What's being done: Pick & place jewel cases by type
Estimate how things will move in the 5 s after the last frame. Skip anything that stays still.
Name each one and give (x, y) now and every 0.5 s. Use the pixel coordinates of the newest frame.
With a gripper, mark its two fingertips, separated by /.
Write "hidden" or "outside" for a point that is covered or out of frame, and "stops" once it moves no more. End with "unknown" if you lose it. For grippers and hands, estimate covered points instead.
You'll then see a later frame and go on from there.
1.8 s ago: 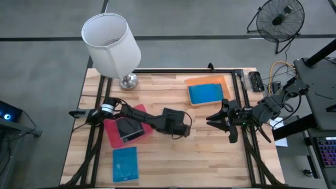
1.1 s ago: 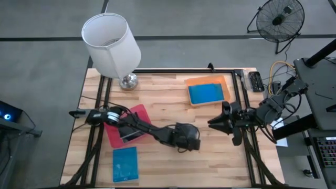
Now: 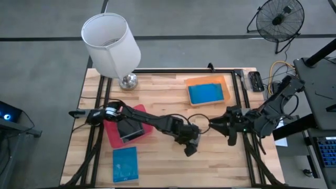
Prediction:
robot's left gripper: (189, 141)/(193, 150) (179, 138)/(182, 145) (172, 134)/(174, 139) (174, 132)/(175, 137) (173, 130)/(175, 135) (173, 129)/(177, 133) (173, 126)/(179, 129) (173, 128)/(179, 131) (174, 129)/(180, 132) (175, 130)/(181, 133) (177, 131)/(183, 134)
robot's right gripper: (209, 125)/(209, 121) (207, 126)/(208, 123) (205, 131)/(207, 130) (204, 135)/(208, 135) (202, 138)/(207, 137) (201, 139)/(207, 138) (200, 137)/(206, 137) (200, 136)/(206, 136) (197, 139)/(202, 139) stops

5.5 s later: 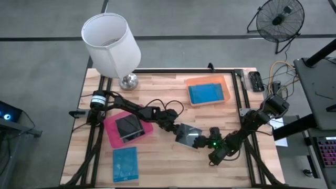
robot's left gripper: (177, 131)/(183, 134) (178, 132)/(184, 135) (178, 132)/(184, 135) (178, 132)/(183, 135) (177, 133)/(183, 135) (177, 133)/(183, 135) (178, 134)/(183, 136) (178, 132)/(183, 134) (178, 132)/(183, 135) (178, 133)/(183, 135) (177, 124)/(181, 127)
robot's right gripper: (196, 138)/(202, 139) (195, 138)/(202, 139) (192, 139)/(199, 139) (191, 137)/(197, 136) (190, 134)/(196, 134) (189, 129)/(195, 128) (185, 127)/(192, 127) (186, 131)/(192, 130) (188, 131)/(190, 131) (189, 131)/(190, 130) (193, 126)/(193, 126)

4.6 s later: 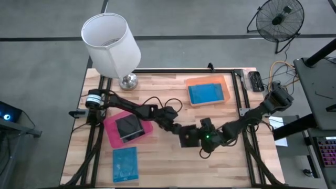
black jewel case: (188, 136) (190, 130) (192, 125) (184, 128) (163, 124) (153, 123) (149, 124) (146, 125) (146, 124) (146, 122) (146, 121)
robot's left gripper: (178, 132)/(183, 134) (177, 122)/(181, 125) (171, 112)/(175, 115) (165, 110)/(167, 115) (152, 102)/(152, 108) (143, 105)/(144, 112) (140, 114)/(140, 122) (142, 118)/(143, 125) (143, 120)/(143, 123) stops
robot's right gripper: (190, 130)/(190, 130) (193, 124)/(194, 124) (197, 120)/(197, 120) (189, 123)/(189, 123) (170, 120)/(171, 120) (151, 118)/(151, 118) (149, 118)/(149, 118) (149, 120)/(149, 119) (149, 120)/(149, 119) (149, 114)/(150, 113) (149, 114)/(151, 111)

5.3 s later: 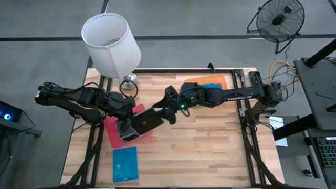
black jewel case: (146, 121) (137, 119) (131, 122) (129, 127) stops
robot's left gripper: (141, 122)/(141, 122) (133, 118)/(133, 118) (128, 121)/(128, 121) (126, 131)/(126, 131) (125, 130)/(126, 130) (124, 119)/(127, 125) (124, 116)/(130, 120) (126, 122)/(133, 122) (125, 139)/(134, 139) (127, 154)/(136, 154) (122, 160)/(132, 160)
robot's right gripper: (151, 114)/(153, 108) (168, 121)/(168, 111) (183, 138)/(178, 126) (184, 141)/(180, 129) (183, 141)/(180, 129) (183, 142)/(179, 130) (183, 143)/(179, 131) (182, 143)/(179, 131) (183, 144)/(180, 131) stops

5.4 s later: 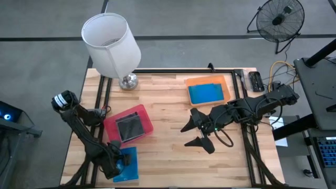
blue jewel case: (125, 164) (126, 164) (126, 164) (131, 165) (142, 166) (150, 167) (150, 167) (152, 167) (159, 160) (170, 145) (173, 142)
robot's left gripper: (116, 161)/(126, 162) (112, 162)/(122, 165) (113, 163)/(122, 166) (121, 163)/(131, 165) (134, 161)/(144, 159) (137, 151)/(148, 150) (143, 168)/(153, 169) (145, 175)/(155, 178) (157, 166)/(166, 167) (170, 148)/(180, 147) (176, 143)/(185, 143)
robot's right gripper: (185, 145)/(181, 132) (184, 145)/(181, 132) (184, 144)/(181, 131) (184, 143)/(181, 131) (185, 144)/(181, 132) (188, 149)/(183, 137) (188, 149)/(183, 136) (187, 149)/(183, 136) (187, 149)/(183, 136) (191, 142)/(191, 130) (204, 126)/(210, 119)

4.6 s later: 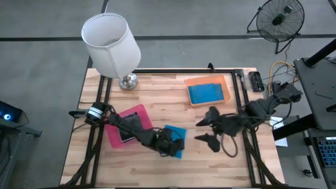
robot's left gripper: (173, 146)/(182, 146) (175, 144)/(184, 144) (163, 140)/(172, 143) (162, 139)/(172, 142) (163, 138)/(171, 144) (160, 139)/(169, 144) (159, 139)/(164, 140) (161, 138)/(161, 138) (160, 137)/(160, 137) (158, 139)/(158, 139) (159, 140)/(159, 140)
robot's right gripper: (194, 138)/(195, 126) (204, 126)/(210, 120) (202, 138)/(207, 134) (195, 141)/(200, 142) (188, 144)/(194, 145) (181, 146)/(187, 147) (181, 148)/(187, 148) (183, 151)/(189, 149) (183, 150)/(189, 150) (182, 147)/(188, 148) (181, 145)/(187, 146)

